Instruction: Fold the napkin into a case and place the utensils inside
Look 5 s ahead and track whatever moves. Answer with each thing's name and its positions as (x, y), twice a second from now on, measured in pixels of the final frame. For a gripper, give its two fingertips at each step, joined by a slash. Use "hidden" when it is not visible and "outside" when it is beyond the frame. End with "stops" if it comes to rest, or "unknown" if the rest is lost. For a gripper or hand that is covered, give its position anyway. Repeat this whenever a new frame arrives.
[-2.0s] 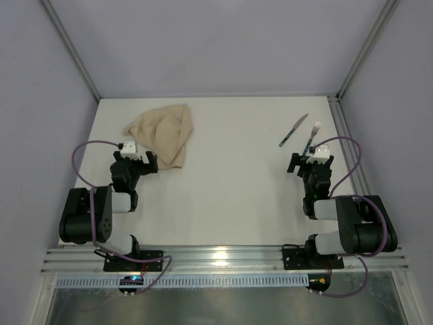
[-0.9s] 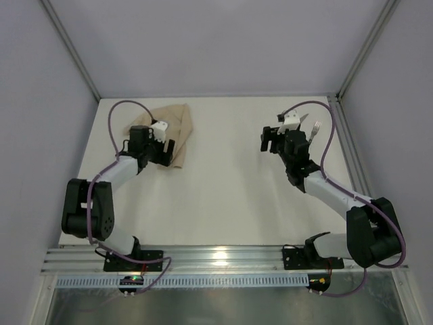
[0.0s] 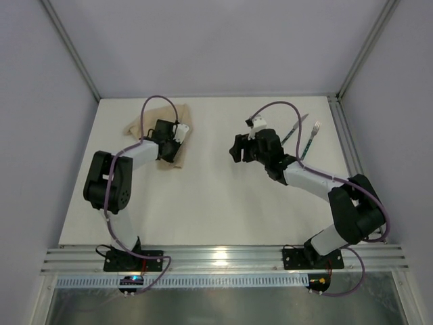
beige cloth napkin: (164, 133) (158, 133) (165, 139) (180, 149) (190, 155) (190, 155) (190, 155) (193, 153) (205, 139) (201, 144) (188, 130)
robot's left gripper: (170, 156)/(173, 158) (161, 135)/(161, 135) (148, 97)/(148, 97) (241, 169)/(246, 188) (178, 150)/(185, 158) (156, 169)/(166, 174) (151, 173)/(162, 177) (160, 175)/(160, 175) (125, 133)/(125, 133) (82, 110)/(82, 110) (95, 88)/(95, 88)
robot's right gripper: (230, 151)/(243, 147) (224, 152)/(235, 149) (230, 141)/(242, 138) (267, 146)/(281, 148) (239, 176)/(254, 174) (240, 184)/(253, 182) (241, 181)/(247, 180) (246, 180)/(246, 180) (255, 126)/(255, 126) (286, 117)/(286, 117) (253, 62)/(253, 62)

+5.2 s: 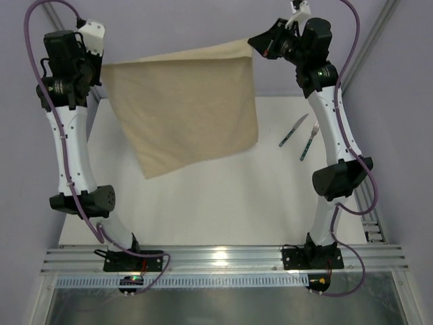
beige cloth napkin: (185, 106) (195, 112) (201, 137) (202, 159) (201, 153) (199, 143) (198, 138) stops
robot's left gripper: (92, 69)/(92, 69) (109, 86)/(109, 86) (136, 183)/(136, 183) (136, 206)/(136, 206) (134, 181)/(134, 181) (136, 134)/(136, 134) (144, 121)/(144, 121) (145, 120)/(145, 120) (148, 122)/(148, 122) (141, 109)/(153, 114) (132, 120)/(146, 123)
robot's right gripper: (251, 40)/(251, 40) (260, 80)/(260, 80) (262, 178)/(262, 178) (262, 199)/(262, 199) (262, 180)/(262, 180) (255, 136)/(255, 136) (255, 128)/(255, 128) (253, 126)/(253, 126) (254, 127)/(254, 127) (254, 116)/(258, 121) (260, 115)/(268, 120)

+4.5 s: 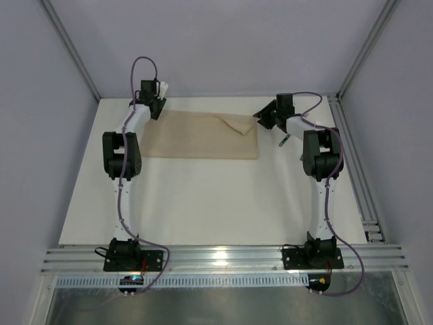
beige cloth napkin: (200, 136) (200, 137) (200, 137) (200, 137) (202, 171) (200, 175) (200, 175) (199, 175) (199, 175) (199, 175) (199, 170)
robot's left gripper: (142, 110)/(153, 115) (134, 116)/(148, 120) (130, 149)/(146, 149) (145, 153)/(145, 153) (142, 188)/(142, 188) (131, 165)/(139, 166) (135, 161)/(142, 161) (139, 160)/(141, 160) (141, 159)/(141, 159) (141, 155)/(141, 155) (141, 143)/(141, 143)
robot's right gripper: (254, 117)/(258, 122) (259, 113)/(267, 118) (252, 146)/(261, 150) (254, 154)/(254, 154) (260, 185)/(260, 185) (260, 147)/(265, 148) (255, 148)/(259, 148) (254, 148)/(257, 148) (254, 149)/(254, 149) (256, 144)/(256, 144) (263, 148)/(263, 148)

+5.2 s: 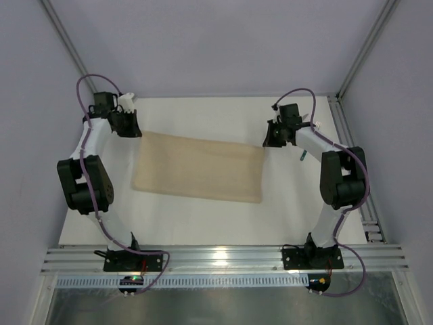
robot's left gripper: (141, 135)/(141, 135) (146, 147)/(146, 147) (146, 146)/(146, 146) (140, 145)/(149, 145) (137, 164)/(142, 165) (137, 186)/(141, 187) stops
robot's right gripper: (264, 145)/(264, 145) (262, 151)/(262, 151) (261, 148)/(261, 148) (258, 143)/(266, 144) (239, 164)/(240, 164) (239, 196)/(239, 196) (252, 193)/(252, 193) (191, 180)/(191, 180) (193, 193)/(193, 193) (236, 197)/(236, 197) (261, 196)/(261, 196)

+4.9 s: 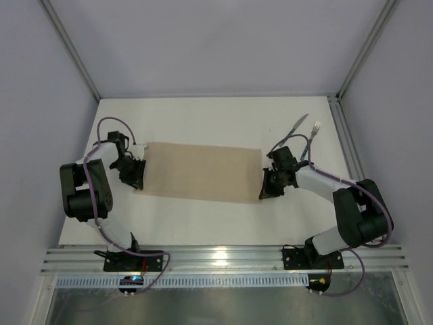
beige cloth napkin: (200, 173) (200, 173) (199, 172) (196, 170) (183, 171) (174, 171) stops
robot's left gripper: (138, 188)/(142, 188) (137, 187)/(143, 188) (137, 189)/(142, 190) (134, 186)/(141, 187) (137, 189)/(141, 189) (141, 188)/(142, 188) (141, 188)/(142, 188) (139, 188)/(143, 187) (130, 186)/(138, 185) (129, 189)/(137, 189) (130, 191)/(138, 191)
robot's right gripper: (259, 197)/(259, 197) (255, 201)/(262, 203) (257, 201)/(257, 201) (256, 181)/(256, 181) (194, 171)/(194, 171) (152, 189)/(152, 189) (148, 186)/(148, 186) (145, 191)/(153, 187) (199, 128)/(207, 127) (195, 149)/(202, 150) (199, 150)/(199, 150)

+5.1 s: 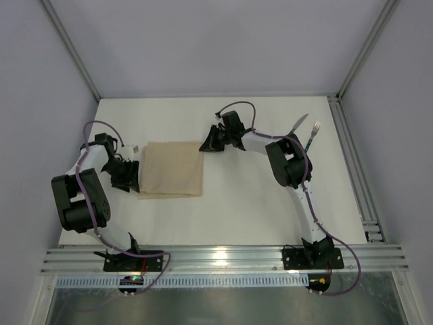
beige cloth napkin: (172, 170) (192, 186) (202, 195) (203, 195) (205, 194) (204, 192) (203, 190) (203, 188) (202, 188) (200, 187) (198, 187)
robot's left gripper: (130, 191)/(139, 191) (134, 181)/(142, 182) (143, 185)/(151, 187) (154, 192)/(159, 193) (164, 184)/(164, 184) (156, 166)/(164, 168) (168, 161)/(176, 166) (174, 165)/(175, 166) (174, 165)/(174, 165) (163, 166)/(163, 166) (164, 167)/(164, 167)
robot's right gripper: (200, 151)/(200, 151) (230, 185)/(230, 185) (238, 179)/(251, 178) (221, 153)/(227, 153) (217, 154)/(222, 154) (226, 156)/(232, 156) (227, 160)/(234, 160) (227, 163)/(229, 163) (228, 163)/(228, 163) (218, 152)/(221, 152) (218, 151)/(223, 150)

